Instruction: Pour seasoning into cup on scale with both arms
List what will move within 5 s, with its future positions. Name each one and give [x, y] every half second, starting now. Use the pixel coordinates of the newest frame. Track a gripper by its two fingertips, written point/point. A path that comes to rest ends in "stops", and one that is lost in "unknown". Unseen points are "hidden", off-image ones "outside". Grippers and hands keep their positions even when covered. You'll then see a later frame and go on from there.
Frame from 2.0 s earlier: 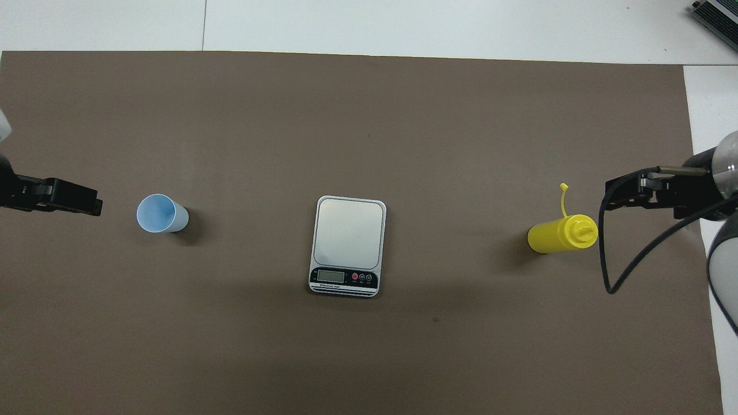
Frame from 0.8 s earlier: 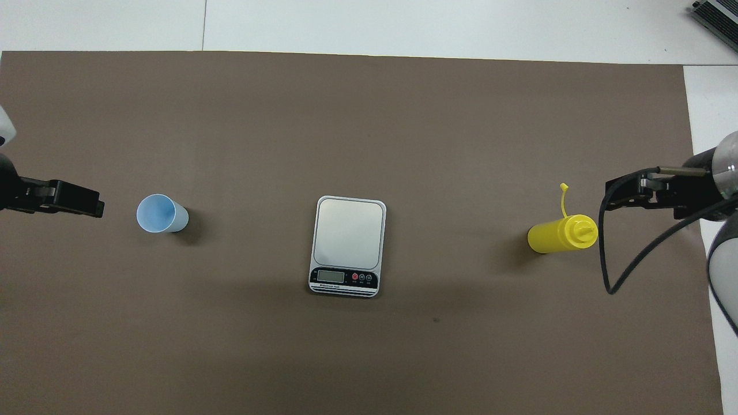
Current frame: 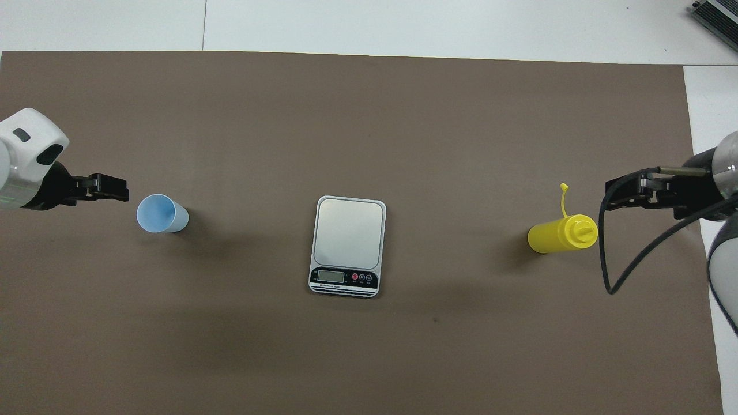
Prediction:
blue cup: [163, 214] [163, 214] [163, 214] [164, 214] [159, 188] [221, 193] [298, 211] [338, 220] stops
robot's left gripper: [119, 193]/[69, 197] [144, 200]/[99, 211] [158, 213]/[120, 224] [151, 218]/[142, 221] [135, 191]/[134, 191] [195, 190]/[193, 190] [290, 213]/[288, 213] [324, 219]/[322, 219] [327, 219]/[325, 219] [320, 198]/[285, 202] [211, 178]/[155, 178]
robot's right gripper: [675, 210]/[610, 203] [675, 210]/[610, 203] [675, 210]/[610, 203] [675, 210]/[610, 203] [675, 210]/[610, 203] [675, 210]/[610, 203] [675, 210]/[610, 203] [675, 210]/[610, 203] [681, 209]/[616, 200] [655, 193]/[611, 173] [634, 201]/[603, 154]

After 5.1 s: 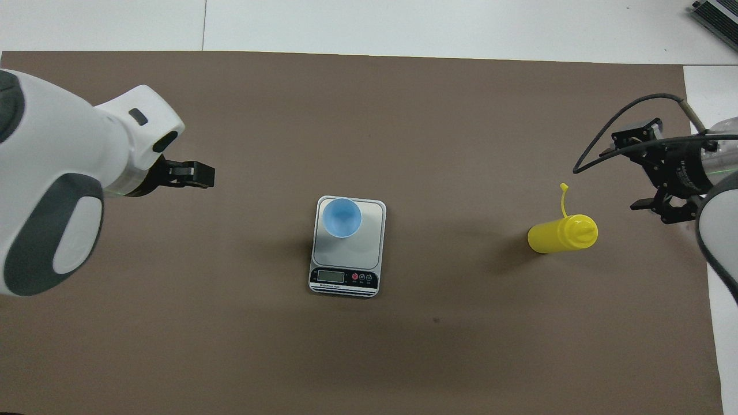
yellow squeeze bottle: [563, 234] [563, 234] [563, 234] [550, 234] [518, 220] [471, 213] [444, 201] [438, 177] [439, 150] [401, 149] [394, 150]
robot's left gripper: [195, 180]/[138, 178] [125, 192]/[60, 185] [109, 195]/[44, 192] [112, 194]/[46, 190] [110, 196]/[44, 191] [111, 196]/[45, 191] [112, 197]/[46, 192] [112, 197]/[46, 192] [112, 197]/[46, 192] [107, 198]/[41, 191] [105, 198]/[39, 190]
robot's right gripper: [635, 202]/[607, 155] [622, 217]/[603, 174] [577, 244]/[563, 203] [550, 253]/[539, 214] [513, 236]/[507, 208] [477, 228]/[472, 203] [452, 215]/[447, 189] [455, 185]/[449, 160] [442, 164]/[429, 140] [400, 162]/[380, 143] [402, 159]/[382, 142]

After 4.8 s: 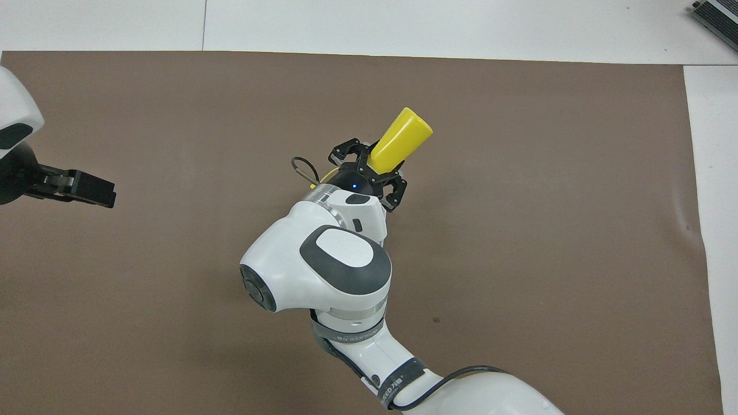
yellow squeeze bottle: [393, 150] [394, 150] [394, 150] [416, 158] [441, 168] [461, 186] [493, 188] [534, 203] [556, 212] [560, 223] [564, 227]
robot's left gripper: [105, 198]/[39, 190] [104, 198]/[39, 190] [104, 198]/[39, 190] [95, 207]/[28, 200] [95, 215]/[28, 208] [96, 215]/[28, 208] [96, 215]/[29, 209] [96, 215]/[29, 208] [97, 215]/[30, 208] [96, 215]/[29, 208] [99, 199]/[32, 192]
robot's right gripper: [400, 160]/[379, 142] [403, 160]/[382, 143] [403, 160]/[382, 143] [401, 172]/[383, 153] [436, 182]/[425, 156] [473, 197]/[466, 170] [497, 207]/[494, 180] [530, 219]/[528, 194] [545, 227]/[543, 203] [551, 245]/[546, 205] [599, 247]/[586, 204]

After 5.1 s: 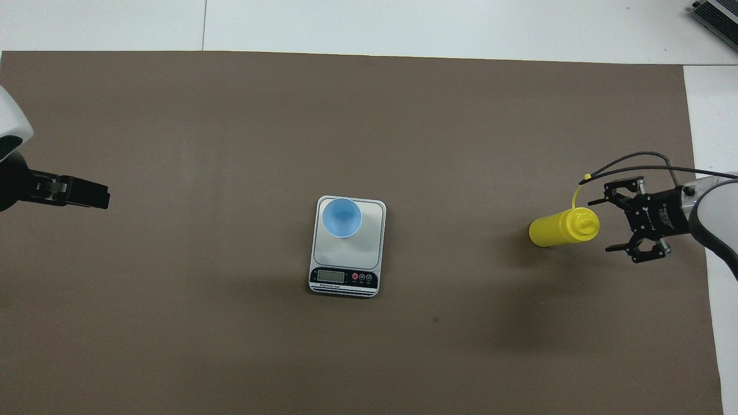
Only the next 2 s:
robot's right gripper: [609, 246]/[592, 204] [640, 224]/[601, 193] [616, 214]/[562, 200] [638, 194]/[578, 182] [675, 191]/[610, 180]

